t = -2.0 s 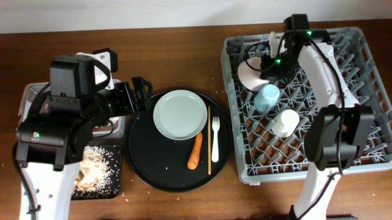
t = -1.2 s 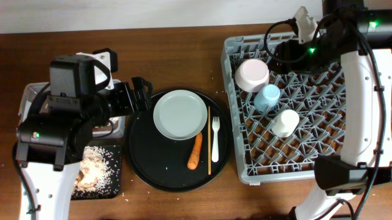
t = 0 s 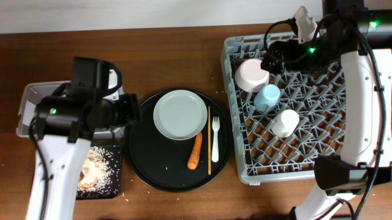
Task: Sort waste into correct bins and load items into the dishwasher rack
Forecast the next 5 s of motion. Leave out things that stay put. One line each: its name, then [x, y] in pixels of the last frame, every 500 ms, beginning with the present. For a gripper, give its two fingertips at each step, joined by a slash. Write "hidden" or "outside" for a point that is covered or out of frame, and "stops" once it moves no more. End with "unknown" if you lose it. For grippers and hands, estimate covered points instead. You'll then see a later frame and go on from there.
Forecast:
pale grey plate: [180, 114] [180, 114] [180, 114] [180, 114] [181, 114] [180, 107] [184, 97] [188, 92] [189, 92] [228, 73] [286, 54]
robot's left gripper: [117, 115]/[140, 110] [142, 102]/[162, 99] [149, 113]/[165, 110] [149, 117]/[162, 115] [153, 120]/[157, 120] [154, 111]/[154, 111] [154, 99]/[154, 99] [161, 97]/[161, 97] [162, 97]/[162, 97] [149, 91]/[174, 84] [146, 86]/[174, 79]
robot's right gripper: [262, 66]/[292, 67] [262, 66]/[292, 67] [262, 66]/[292, 67] [262, 66]/[292, 67] [262, 66]/[292, 67] [262, 66]/[292, 67] [249, 69]/[265, 68] [221, 85]/[238, 84] [211, 83]/[214, 83] [226, 79]/[226, 79] [333, 47]/[333, 47]

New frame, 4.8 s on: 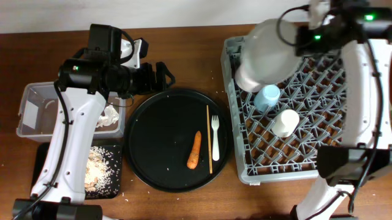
pale grey plate: [272, 51] [302, 57] [296, 68] [296, 74] stops
robot's left gripper: [146, 86]/[174, 79] [146, 86]/[174, 79] [146, 86]/[174, 79] [146, 86]/[174, 79] [130, 82]/[157, 71] [80, 80]/[104, 61] stops
robot's right gripper: [298, 48]/[298, 48] [332, 49]/[332, 49] [309, 56]/[309, 56] [290, 56]/[320, 49] [239, 76]/[255, 77] [189, 146]/[201, 145] [190, 154]/[201, 155] [200, 136]/[211, 135] [206, 129]/[214, 129] [211, 128]/[218, 127] [212, 129]/[218, 128]

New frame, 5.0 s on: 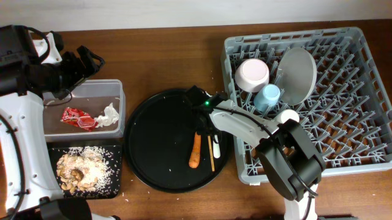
white plastic fork: [215, 136] [217, 134] [220, 122] [251, 119] [262, 124] hidden [261, 129] hidden hidden hidden [261, 129]
wooden chopstick: [209, 137] [209, 137] [209, 137] [209, 137] [209, 137] [209, 137] [209, 137] [208, 134] [208, 130] [217, 124] [258, 112]
robot's right gripper: [212, 129]/[218, 128] [217, 129]/[217, 129] [217, 112]/[217, 112] [261, 104]/[261, 104] [258, 112]/[266, 111] [215, 110]/[222, 110] [208, 131]/[215, 130] [207, 132]/[214, 131] [207, 133]/[213, 132] [203, 112]/[203, 112] [257, 104]/[258, 104]

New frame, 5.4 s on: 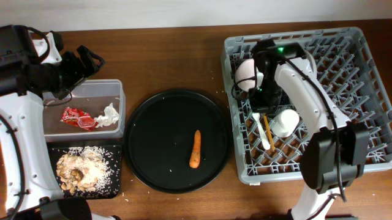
wooden chopstick: [265, 118] [260, 129] [257, 136] stops
orange carrot: [195, 149] [195, 149] [195, 149] [195, 149] [195, 149] [195, 149] [194, 149] [183, 137] [115, 129] [70, 154] [75, 165]
robot's left gripper: [80, 80]/[104, 61] [80, 80]/[104, 61] [80, 80]/[104, 61] [85, 85]/[104, 68] [146, 121]/[180, 122] [186, 143]/[206, 146] [186, 153]/[204, 155] [187, 155]/[194, 156] [101, 122]/[108, 117] [72, 170]/[76, 160] [63, 138]/[84, 113]
robot's right gripper: [263, 114]/[264, 114] [257, 116]/[268, 115] [214, 111]/[227, 110] [228, 94]/[257, 96] stops

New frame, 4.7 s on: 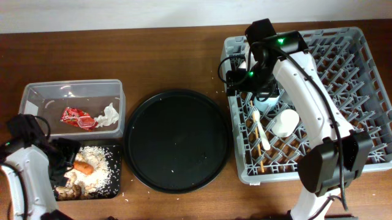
robot's left gripper: [69, 179]/[79, 154] [77, 127]/[100, 107] [77, 126]/[101, 107] [77, 126]/[101, 107] [77, 126]/[101, 107] [77, 126]/[101, 107] [77, 126]/[101, 107] [77, 126]/[101, 107] [97, 129]/[130, 124] [114, 141]/[144, 143] [112, 134]/[142, 137]
robot's right gripper: [228, 94]/[257, 95] [228, 94]/[257, 95] [251, 78]/[286, 77] outside [307, 121]/[340, 126] [278, 130]/[311, 128] [271, 135]/[304, 130] stops

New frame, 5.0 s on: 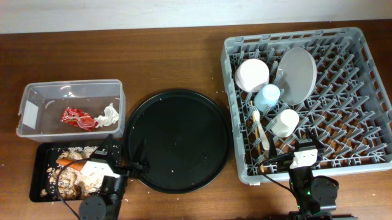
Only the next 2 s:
robot's left gripper: [112, 134]/[142, 137] [108, 139]/[141, 141] [99, 139]/[133, 140] stops

